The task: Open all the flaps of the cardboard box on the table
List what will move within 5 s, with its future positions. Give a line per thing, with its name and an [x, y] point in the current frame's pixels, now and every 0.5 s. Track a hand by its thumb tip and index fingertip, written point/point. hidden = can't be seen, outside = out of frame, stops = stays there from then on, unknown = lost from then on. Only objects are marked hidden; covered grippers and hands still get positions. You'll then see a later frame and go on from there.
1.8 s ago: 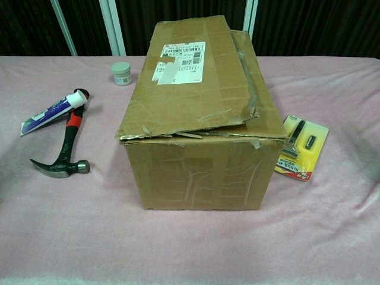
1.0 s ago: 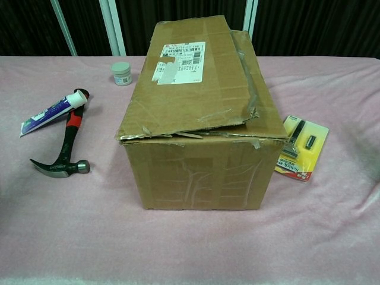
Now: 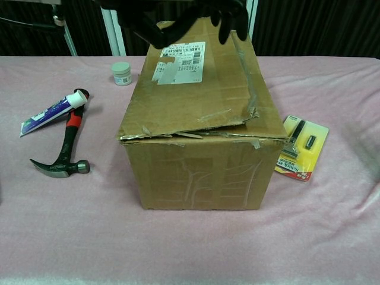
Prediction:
brown cardboard box: [201, 118] [201, 118] [199, 117] [195, 116] [191, 114] [189, 113] [188, 114] [187, 116] [192, 120] stops
left robot hand: [194, 13]/[214, 24] [256, 55]/[264, 59] [252, 63]/[254, 73] [248, 58]/[244, 74] [220, 27]/[222, 39] [196, 6]/[205, 14] outside outside outside outside outside

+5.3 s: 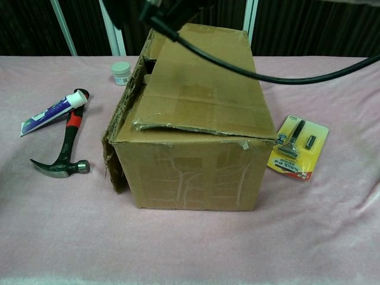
brown cardboard box: [192, 120] [192, 120] [191, 121] [195, 120] [198, 119] [203, 118] [216, 118] [222, 118] [224, 118] [221, 122] [218, 123]
right robot hand: [150, 16]/[119, 26] [137, 85]/[125, 99] [151, 89]/[140, 97] [163, 75]/[146, 82] [178, 33]/[164, 45] [229, 22]/[222, 20] outside outside outside outside outside

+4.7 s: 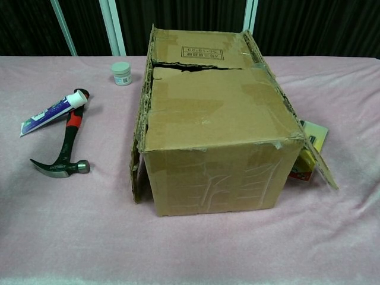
brown cardboard box: [218, 123] [218, 123] [218, 123] [218, 123] [221, 124] [226, 125] [227, 122] [228, 124] [227, 133] [227, 142] [227, 142]
left robot hand: outside outside [95, 24]/[133, 21] [156, 54]/[174, 50] [167, 55]/[186, 58] [171, 35]/[192, 39] outside outside [227, 80]/[263, 55] [201, 56]/[229, 33] outside

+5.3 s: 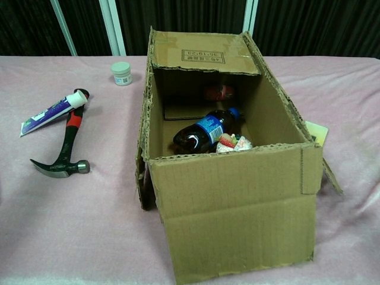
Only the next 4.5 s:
right robot hand: outside [278, 13]/[236, 1] [218, 96]/[172, 68] [218, 110]/[180, 88] [213, 105]/[180, 84] [208, 33]/[175, 6] outside [193, 16]/[185, 1] outside outside

